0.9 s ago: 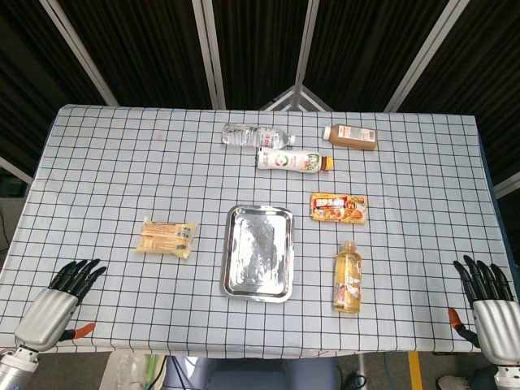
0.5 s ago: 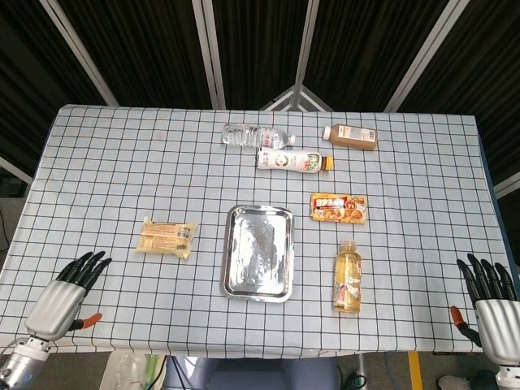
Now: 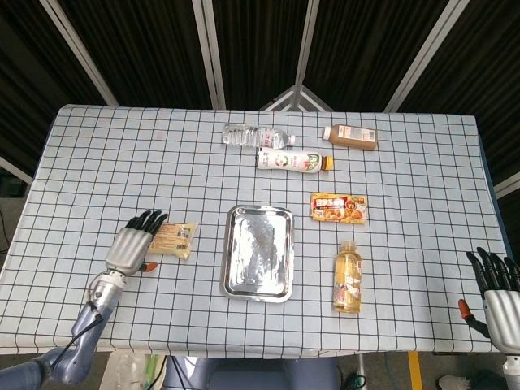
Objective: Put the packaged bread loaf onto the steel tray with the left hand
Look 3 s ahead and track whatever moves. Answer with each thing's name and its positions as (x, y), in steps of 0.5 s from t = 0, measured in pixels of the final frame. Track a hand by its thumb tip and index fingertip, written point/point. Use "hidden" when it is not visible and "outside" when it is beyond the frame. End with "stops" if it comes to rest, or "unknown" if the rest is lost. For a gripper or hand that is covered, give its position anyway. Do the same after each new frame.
packaged bread loaf: (166, 238) (162, 240) (162, 233) (219, 210) (255, 227) (269, 233) (269, 233)
left robot hand: (157, 264)/(167, 214) (171, 253)/(179, 216) (174, 248)/(180, 213) (228, 223)/(238, 188) (254, 241)/(272, 197) (199, 268)/(211, 215) (133, 288)/(136, 230)
right robot hand: (461, 300)/(467, 252) (461, 297)/(467, 250) (459, 298)/(466, 251) (467, 296)/(476, 248) (471, 295)/(481, 248) (468, 295)/(479, 248) (465, 296)/(474, 249)

